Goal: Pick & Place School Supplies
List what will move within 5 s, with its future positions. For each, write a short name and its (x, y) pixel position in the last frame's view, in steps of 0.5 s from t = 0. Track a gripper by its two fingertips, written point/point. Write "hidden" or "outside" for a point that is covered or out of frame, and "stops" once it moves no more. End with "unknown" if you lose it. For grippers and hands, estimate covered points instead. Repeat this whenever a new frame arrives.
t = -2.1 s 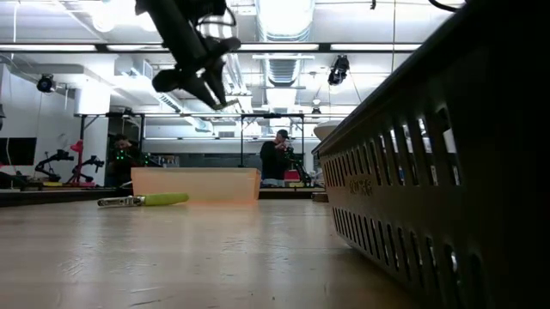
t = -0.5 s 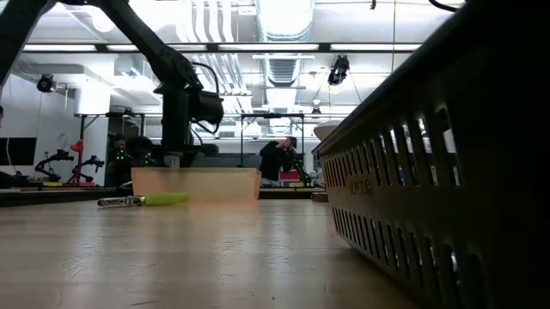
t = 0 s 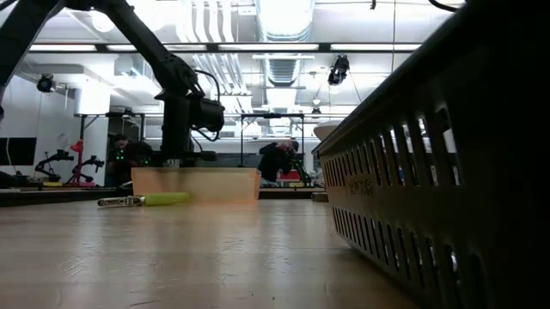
robot's left gripper: (165, 187)/(174, 187) (162, 187)/(181, 187) (161, 185)/(182, 185) (172, 156)/(192, 155) (202, 112)/(218, 106) (224, 79)/(234, 68) (247, 46)/(249, 26) (244, 48)/(244, 22) (243, 49)/(244, 25) (219, 75)/(226, 54) (179, 102)/(193, 89)

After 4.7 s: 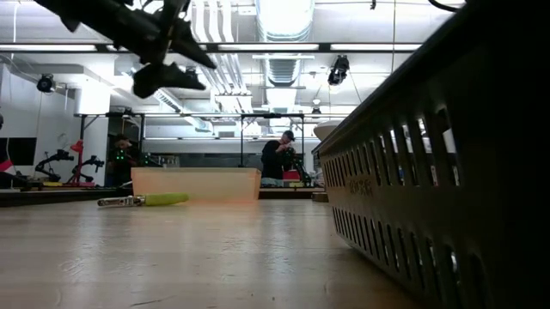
green-handled can opener: (143, 200) (143, 200) (143, 200) (143, 200) (143, 200) (143, 200) (143, 200) (145, 197) (153, 175) (153, 123) (137, 69)
robot's left gripper: (199, 85)/(210, 67) (170, 116)/(185, 104) (161, 145)/(176, 139) (161, 173)/(175, 171) (158, 190)/(170, 191) (159, 196)/(168, 197) (164, 196)/(167, 197) (166, 195)/(168, 195) (172, 172)/(176, 172) (171, 119)/(176, 118) (149, 77)/(156, 77)

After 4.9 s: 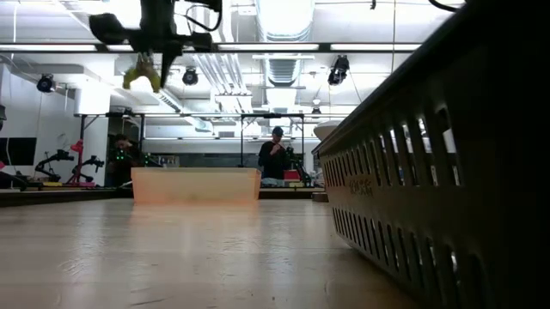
green-handled can opener: (143, 74) (114, 50) (64, 40) (15, 46) hidden hidden hidden hidden hidden hidden hidden
robot's left gripper: (149, 81)/(156, 82) (135, 68)/(143, 69) (86, 40)/(94, 39) outside outside outside outside outside outside outside outside/(6, 33)

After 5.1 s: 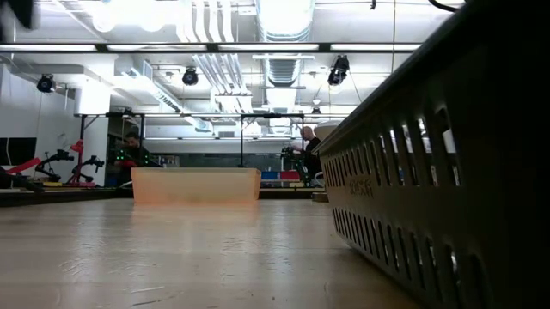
robot's left gripper: (21, 33)/(49, 21) outside outside (231, 9)/outside outside outside outside outside outside stops
robot's right gripper: (404, 97)/(392, 108) (404, 97)/(392, 108) (404, 97)/(392, 108) (404, 97)/(392, 108) (404, 97)/(392, 108) (393, 89)/(388, 108) (383, 28)/(382, 46) outside outside outside outside

